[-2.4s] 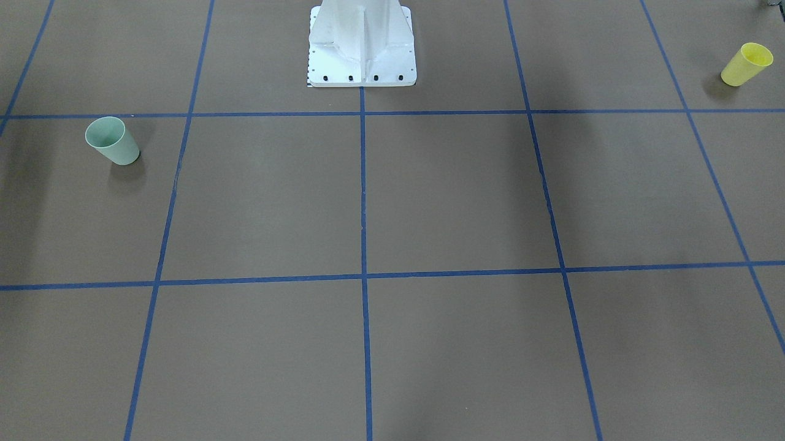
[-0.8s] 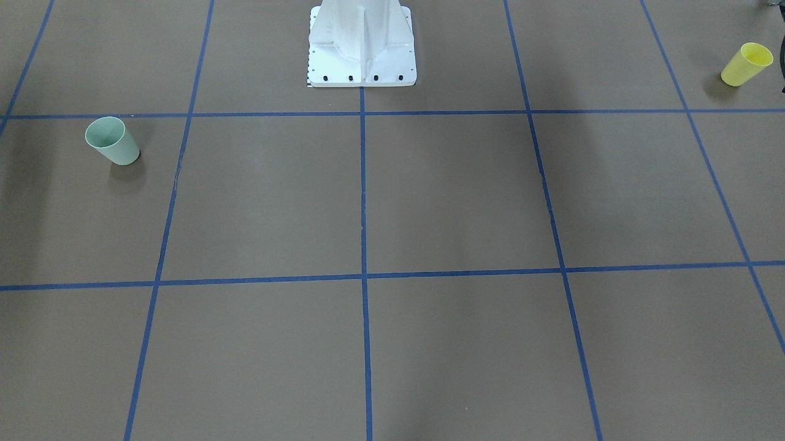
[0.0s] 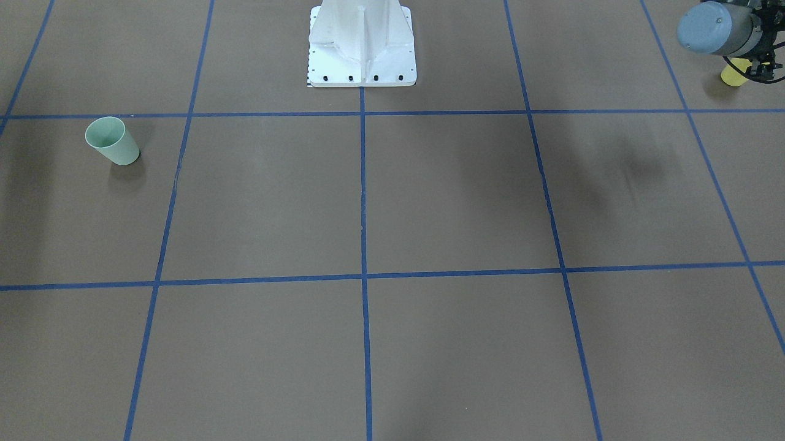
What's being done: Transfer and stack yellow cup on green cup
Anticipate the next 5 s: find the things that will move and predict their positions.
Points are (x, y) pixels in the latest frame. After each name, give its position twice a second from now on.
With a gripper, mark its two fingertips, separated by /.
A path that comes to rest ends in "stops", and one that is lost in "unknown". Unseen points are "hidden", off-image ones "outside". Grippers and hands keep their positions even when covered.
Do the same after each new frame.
yellow cup: (746, 64) (746, 64) (746, 64) (746, 64) (746, 64) (746, 63) (747, 63) (747, 63) (754, 59) (763, 55) hidden
robot's left gripper: (782, 24)/(777, 68) (762, 38)/(769, 76) (728, 52)/(741, 85) (728, 56)/(744, 87) (735, 58)/(753, 87) (738, 59)/(757, 87) (731, 57)/(750, 84) (733, 54)/(752, 81) (742, 50)/(762, 77) (755, 50)/(768, 71) (781, 32)/outside

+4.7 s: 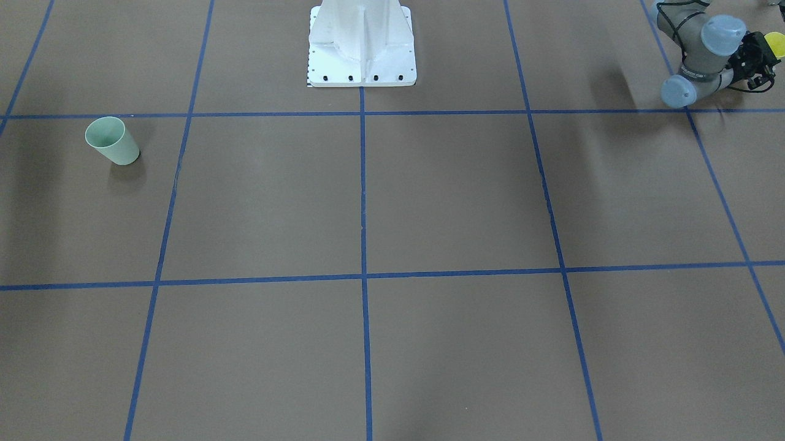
yellow cup: (765, 54) hidden hidden hidden hidden hidden hidden (673, 188) (617, 159) (558, 146) (498, 137)
robot's left gripper: (764, 43)/(776, 65) outside outside outside outside outside/(773, 264) (740, 234)/(703, 232) (675, 208)/(637, 193) (615, 180)/(583, 158) (552, 170)/(526, 145) (478, 158)/(455, 135)
robot's right gripper: outside outside outside outside outside outside outside outside (99, 196)/(48, 206) (265, 173)/(219, 185) (344, 159)/(300, 172)

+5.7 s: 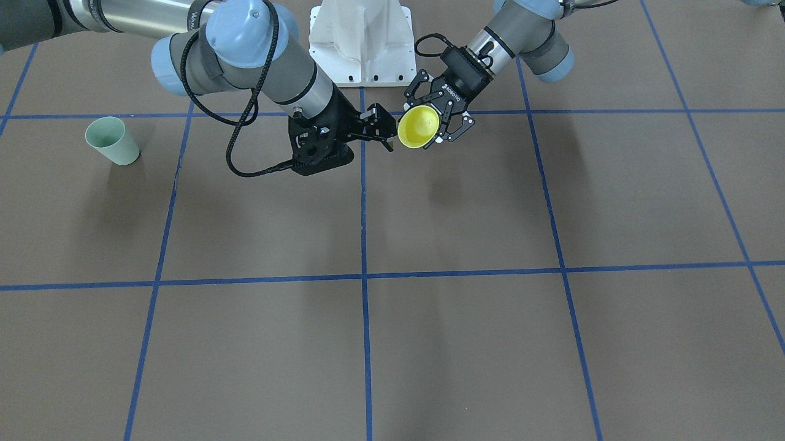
yellow cup: (420, 125) (412, 121) (405, 117) (402, 115) (400, 113) (398, 112) (396, 112) stops
robot's left gripper: (421, 145)/(399, 122) (412, 142)/(390, 117) (404, 136)/(382, 111) (400, 134)/(379, 108) (398, 133)/(377, 107) (397, 133)/(375, 107) (397, 133)/(375, 107) (395, 134)/(374, 109) (394, 134)/(373, 108) (393, 130)/(372, 104) (391, 129)/(371, 102)
robot's right gripper: (392, 146)/(348, 160) (406, 127)/(363, 144) (407, 133)/(368, 147) (402, 128)/(364, 140) (395, 124)/(361, 135) (391, 123)/(360, 133) (391, 116)/(363, 126) (389, 114)/(364, 123) stops

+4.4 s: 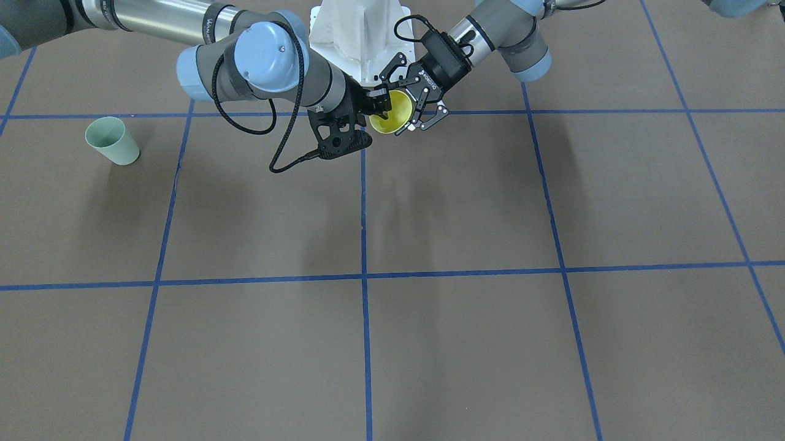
yellow cup: (392, 111) (392, 110) (392, 109) (391, 108) (388, 109) (385, 110) (349, 143) (309, 179) (266, 211) (174, 196) (91, 181)
robot's left gripper: (393, 131)/(372, 105) (391, 129)/(371, 102) (391, 128)/(370, 101) (389, 127)/(369, 101) (393, 128)/(366, 92) (393, 128)/(365, 92) (395, 129)/(367, 92) (400, 128)/(371, 92) (440, 162)/(404, 131) (559, 227)/(511, 207) (715, 260)/(658, 248)
robot's right gripper: (386, 115)/(366, 122) (384, 116)/(368, 122) (381, 116)/(372, 120) (378, 116)/(374, 117) (376, 116)/(374, 117) (373, 119)/(371, 120) (358, 135)/(356, 136) (313, 185)/(311, 185) (235, 226)/(232, 226) (143, 220)/(140, 221) (62, 191)/(59, 192)

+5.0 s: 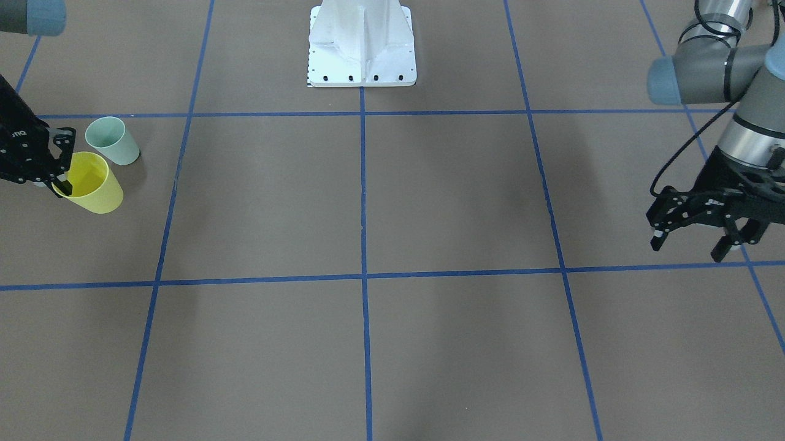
yellow cup: (91, 183) (88, 162) (86, 142) (84, 121) (87, 119) (91, 119) (96, 123) (97, 125) (102, 129) (107, 134) (109, 136)
robot's left gripper: (706, 258)/(650, 247) (784, 256)/(725, 246) outside/(752, 239) outside/(753, 238) outside/(754, 238) outside/(754, 238) outside/(754, 238) outside/(754, 238) outside/(756, 238) outside outside
robot's right gripper: (69, 194)/(66, 195) (21, 169)/(18, 170) (34, 143)/(31, 144) (65, 129)/(62, 130) (71, 127)/(68, 128) (75, 129)/(72, 130) (79, 132)/(77, 133) (86, 132)/(73, 137) (98, 125)/(56, 139) (53, 140)/outside outside

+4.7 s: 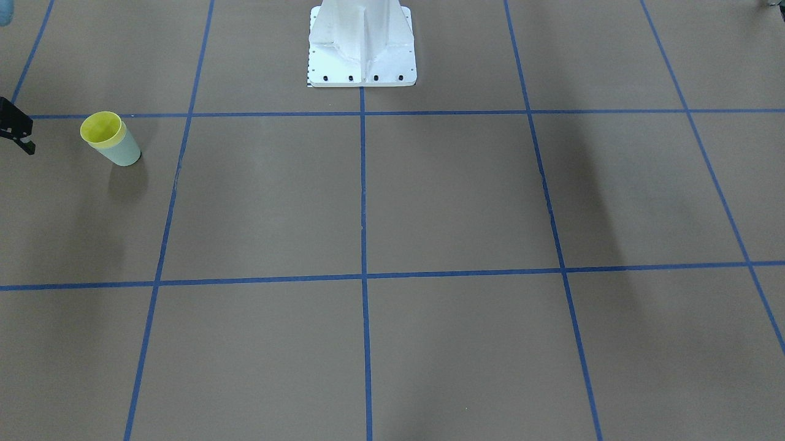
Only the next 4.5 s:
robot's right gripper: (34, 150)/outside outside outside outside outside outside outside outside stops

